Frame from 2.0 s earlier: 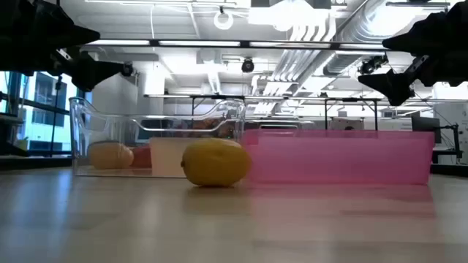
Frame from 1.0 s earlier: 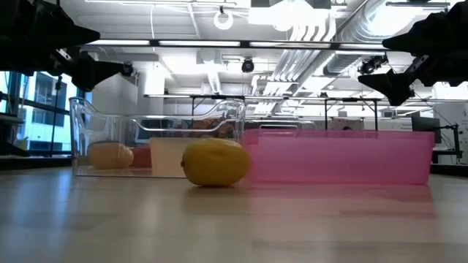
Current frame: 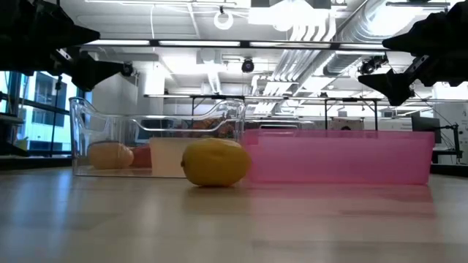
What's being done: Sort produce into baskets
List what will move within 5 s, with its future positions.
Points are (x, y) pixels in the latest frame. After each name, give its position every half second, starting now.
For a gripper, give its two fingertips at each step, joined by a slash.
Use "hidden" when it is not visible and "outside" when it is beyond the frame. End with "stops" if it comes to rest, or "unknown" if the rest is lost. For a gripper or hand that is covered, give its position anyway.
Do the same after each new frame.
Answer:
dark avocado: hidden hidden hidden hidden hidden hidden (18, 1) (136, 43) (156, 73) (184, 150) (208, 155)
robot's left gripper: (123, 65)/(101, 36) outside outside outside outside outside outside (157, 59)/(157, 59) (158, 79)/(162, 74) (150, 85)/(166, 71) (94, 85)/(108, 90)

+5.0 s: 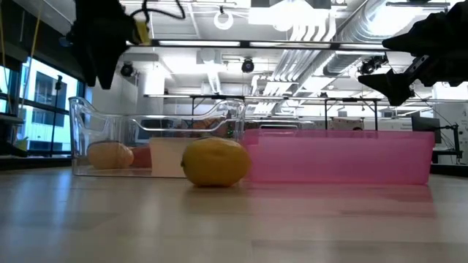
dark red apple: hidden hidden hidden hidden hidden (144, 53) (146, 68) (171, 135) (178, 152) (176, 152) (174, 151)
robot's left gripper: (94, 85)/(108, 90) (107, 116)/(121, 124) (103, 137)/(120, 144) (98, 154)/(114, 163) (102, 138)/(113, 143) (144, 65)/(154, 47) (146, 77)/(156, 58) (159, 68)/(163, 40) outside outside outside
robot's right gripper: (381, 49)/(359, 82) (381, 49)/(359, 82) (381, 49)/(359, 82) (381, 49)/(359, 82) (381, 49)/(359, 82) (381, 49)/(359, 82) (381, 49)/(359, 82) (381, 49)/(359, 82) (368, 34)/(355, 67) outside/(373, 7) outside/(318, 2)

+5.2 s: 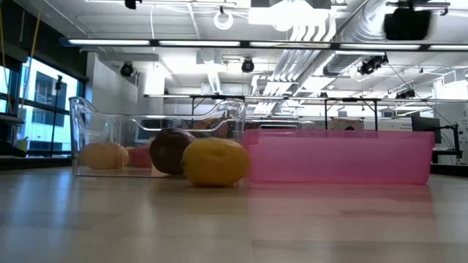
dark red apple: (173, 151) (173, 151) (173, 151) (173, 151) (173, 151) (173, 151) (137, 149) (108, 150) stops
red onion: hidden hidden hidden hidden hidden (257, 39) (196, 101) (165, 148) stops
robot's left gripper: outside outside outside (170, 1)/outside (170, 0)/outside (169, 1)/outside (169, 4)/outside (168, 2)/outside (178, 9)/outside (185, 24)/outside (185, 32)/outside
robot's right gripper: outside/(392, 34) outside outside outside outside (293, 16)/(299, 44) (192, 21)/(207, 55) (214, 15)/(229, 45) (324, 118)/(348, 120) (338, 148)/(364, 148) (352, 163)/(378, 162)

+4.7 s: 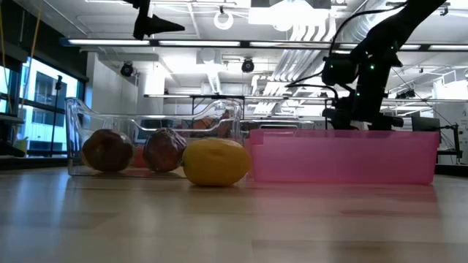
round maroon fruit: hidden hidden hidden hidden hidden hidden hidden hidden hidden (305, 92) (222, 47)
robot's left gripper: (186, 29)/outside (185, 32)/outside (185, 32)/outside (185, 31)/outside (185, 33)/outside (185, 31)/outside (185, 31)/outside (185, 31)/outside (186, 22)/outside (181, 5)/outside (183, 0)/outside
robot's right gripper: (340, 154)/(367, 155) (357, 165)/(387, 165) (350, 149)/(374, 147) (379, 125)/(390, 126) (383, 143)/(395, 145) (388, 157)/(397, 157) (387, 164)/(397, 160) (374, 164)/(387, 159) (377, 162)/(387, 159) (287, 72)/(296, 87) (211, 34)/(218, 65)

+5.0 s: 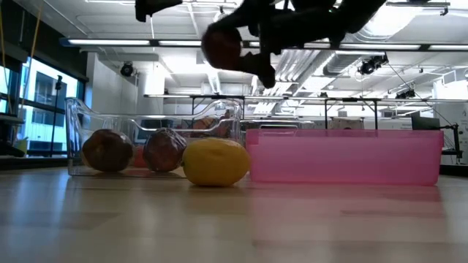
round maroon fruit: (222, 47) (217, 41) (198, 95) (181, 151) stops
bright red fruit: (142, 156) (142, 156) (142, 156) (142, 156) (142, 156) (142, 156) (142, 156) (147, 152) (174, 128) (201, 105) (211, 110)
robot's left gripper: (183, 0)/outside outside outside (181, 20)/outside (133, 112)/(155, 109) (141, 141)/(156, 141) (142, 153)/(156, 156) (145, 153)/(154, 155) (163, 97)/(174, 94) (202, 101)/(212, 99) (210, 106)/(220, 101)
robot's right gripper: (211, 34)/(218, 65) (204, 29)/(213, 62) (201, 12)/(211, 60) outside/(258, 17) outside/(279, 21) outside/(276, 22) outside/(277, 23) outside/(279, 28) outside/(279, 17) outside/(289, 14) outside/(316, 20)

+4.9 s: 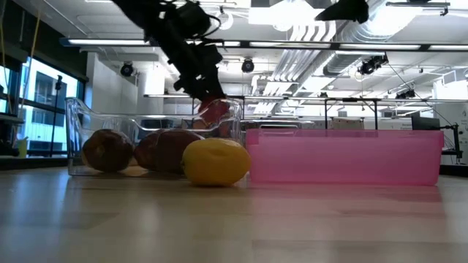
bright red fruit: (214, 111) (203, 107) (195, 112) hidden hidden hidden hidden hidden hidden hidden hidden
robot's left gripper: (214, 103)/(223, 100) (200, 103)/(211, 96) (193, 108)/(206, 102) (193, 107)/(210, 95) (186, 75)/(201, 55) (179, 77)/(194, 57) (177, 76)/(187, 56) (175, 77)/(185, 57) stops
robot's right gripper: outside/(314, 19) outside/(323, 26) (296, 18)/(318, 43) (300, 19)/(323, 44) (312, 82)/(340, 96) (321, 128)/(345, 137) (318, 143)/(338, 154) (315, 150)/(331, 162) (312, 155)/(333, 166) (323, 152)/(353, 157) (324, 138)/(354, 142)

